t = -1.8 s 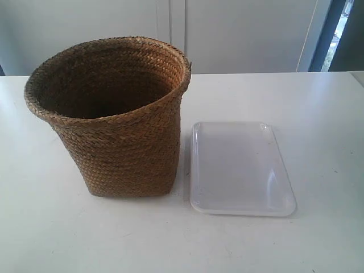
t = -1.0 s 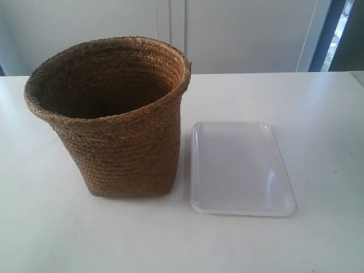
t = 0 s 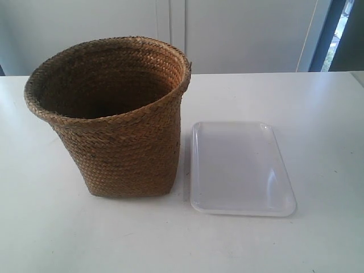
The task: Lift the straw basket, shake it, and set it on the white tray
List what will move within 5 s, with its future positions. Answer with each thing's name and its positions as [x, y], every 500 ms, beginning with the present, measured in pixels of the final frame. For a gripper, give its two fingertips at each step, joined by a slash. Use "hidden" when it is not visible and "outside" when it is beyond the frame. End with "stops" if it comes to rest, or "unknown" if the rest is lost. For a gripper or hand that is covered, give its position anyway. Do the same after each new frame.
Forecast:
woven straw basket: [115, 113] [115, 113] [115, 113] [115, 113] [115, 113] [115, 113] [115, 113] [115, 113] [116, 111] [117, 103] [139, 52]
robot's left gripper: outside outside outside outside [34, 44]/[36, 44] [30, 27]/[49, 18] [26, 68]/[57, 59] [42, 85]/[71, 75] [60, 97]/[83, 86] [75, 81]/[82, 77] [86, 15]/[96, 14]
robot's right gripper: outside outside outside outside outside outside/[234, 3] [187, 34]/[220, 46] [163, 68]/[194, 77] [161, 90]/[184, 96] [164, 83]/[176, 86] [189, 16]/[204, 15]

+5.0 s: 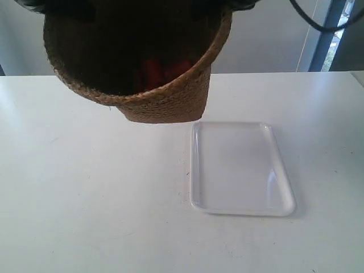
woven straw basket: [139, 52] [129, 88] [127, 105] [126, 116] [120, 124] [115, 132] [124, 96] [130, 94] [129, 129] [120, 123] [117, 116]
red cylinder blocks: [162, 78] [154, 126] [152, 141] [150, 152] [139, 160] [131, 167] [146, 129] [154, 126] [150, 162] [140, 158] [142, 158]
robot's left gripper: [86, 15]/[96, 14] [51, 53]/[61, 51] [44, 98]/[54, 96] [39, 79]/[50, 78] [9, 51]/[20, 50] [31, 59]/[43, 59] [59, 64]/[71, 66] [72, 62]/[83, 65] [42, 15]/[54, 18] [35, 37]/[47, 39] [31, 23]/[43, 23]
robot's right gripper: [189, 16]/[204, 15] [203, 66]/[220, 63] [208, 106]/[223, 100] [211, 91]/[218, 89] [198, 59]/[206, 57] [189, 82]/[196, 80] [204, 80]/[211, 78] [199, 85]/[205, 83] [211, 36]/[219, 35] [191, 68]/[198, 66] [194, 48]/[202, 46]

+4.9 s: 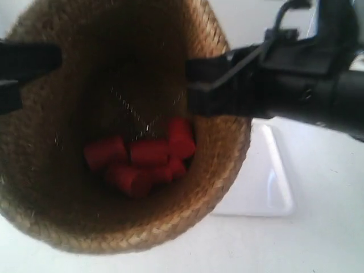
woven straw basket: [117, 117] [118, 114] [119, 110] [120, 117] [122, 130] [119, 118] [122, 116] [117, 73] [119, 76] [124, 96] [126, 84]
red cylinder blocks: [142, 158] [144, 158] [145, 157] [144, 161] [141, 167] [147, 156] [145, 156] [151, 120] [152, 122] [154, 121] [158, 101]
robot's left gripper: [51, 50]/[62, 50] [41, 31]/[53, 32] [50, 24]/[62, 25] [73, 64]/[85, 65] [81, 60]/[92, 62] [82, 56]/[93, 58] [38, 2]/[50, 2] [68, 50]/[79, 51] [75, 61]/[86, 63] [70, 46]/[82, 48] [72, 49]/[84, 51]
robot's right gripper: [184, 75]/[190, 73] [183, 54]/[190, 53] [194, 48]/[201, 46] [195, 79]/[201, 78] [180, 87]/[186, 86] [171, 77]/[178, 76] [193, 22]/[201, 21] [180, 71]/[187, 69] [177, 75]/[184, 73] [176, 59]/[183, 57] [190, 39]/[197, 38]

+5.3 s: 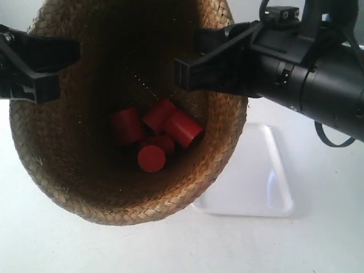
woven straw basket: [129, 92] [168, 86] [164, 91] [159, 96] [166, 101] [204, 105] [225, 111] [239, 113] [253, 115] stops
red cylinder blocks: [155, 132] [180, 146] [174, 149] [167, 152] [163, 155] hidden hidden hidden hidden hidden hidden
robot's left gripper: [69, 41]/[80, 42] [86, 71]/[96, 68] [77, 82]/[86, 80] [75, 91]/[85, 89] [74, 94]/[84, 91] [123, 77]/[133, 74] [151, 67]/[162, 63] [164, 82]/[174, 78] [175, 83]/[184, 79] [175, 82]/[185, 79] [160, 84]/[195, 75]
robot's right gripper: [192, 39]/[199, 38] [250, 54]/[257, 52] [218, 75]/[223, 70] [212, 76]/[215, 70] [251, 70]/[256, 67] [281, 87]/[287, 86] [311, 84]/[318, 83] [315, 92]/[321, 91] [326, 92]/[333, 91] [318, 95]/[340, 90] [316, 97]/[355, 87]

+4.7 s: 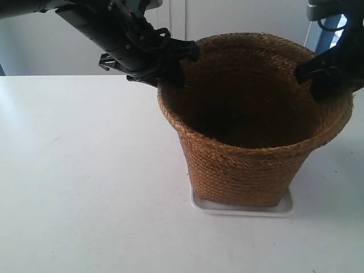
robot's left gripper: [168, 83]/[190, 77] [159, 81]/[194, 72] [130, 31]/[169, 27] [95, 28]/[98, 28] [49, 75]/[52, 76] [3, 115]/[6, 116] outside outside outside outside outside
robot's right gripper: [316, 96]/[349, 89] [317, 93]/[358, 83] [332, 65]/outside outside outside outside stops

